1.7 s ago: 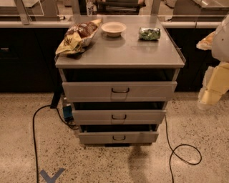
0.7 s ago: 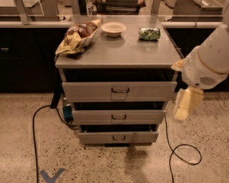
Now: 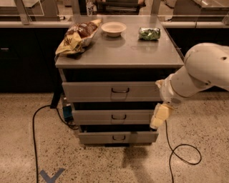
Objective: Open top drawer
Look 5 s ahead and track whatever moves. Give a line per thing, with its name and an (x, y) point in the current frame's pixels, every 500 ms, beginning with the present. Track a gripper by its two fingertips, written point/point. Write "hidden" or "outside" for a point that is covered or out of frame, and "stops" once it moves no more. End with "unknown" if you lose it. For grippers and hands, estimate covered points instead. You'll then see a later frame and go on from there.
robot gripper with yellow fingers: (156, 83)/(153, 128) (157, 84)/(150, 125) (154, 82)/(145, 121) (149, 80)/(139, 117) (144, 78)/(133, 113) (143, 78)/(132, 113) (140, 79)/(130, 113) (138, 78)/(128, 113) (138, 79)/(128, 113) (139, 80)/(129, 114) (137, 79)/(127, 113)

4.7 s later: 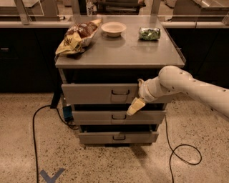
gray drawer with metal handle: (120, 89) (120, 89) (120, 89) (120, 89) (120, 89) (120, 93) (120, 96) (120, 96) (120, 99) stops
robot gripper with yellow fingers: (139, 80)/(129, 114) (136, 79)/(126, 113) (132, 78)/(124, 112) (130, 78)/(123, 112) (132, 80)/(124, 114) (134, 85)/(126, 118) (134, 88)/(128, 120) (133, 89)/(127, 123) (131, 93)/(126, 127) (131, 93)/(126, 127) (130, 95)/(127, 130)

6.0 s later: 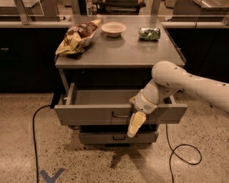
gray drawer with metal handle: (121, 103) (121, 106) (121, 107) (121, 110) (121, 113) (122, 116) (122, 119) (122, 121) stops
robot gripper with yellow fingers: (130, 102)/(130, 136) (129, 106)/(132, 142) (129, 109)/(134, 146) (128, 114)/(139, 154) (127, 121)/(145, 164) (126, 126)/(148, 169) (128, 135)/(156, 177) (129, 143)/(163, 182) (128, 137)/(160, 181) (128, 129)/(157, 177) (133, 130)/(159, 174)

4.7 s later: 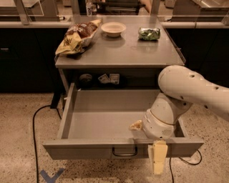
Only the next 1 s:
robot gripper with yellow fingers: (129, 128)/(158, 175) (132, 133)/(159, 176) (131, 140)/(159, 180)

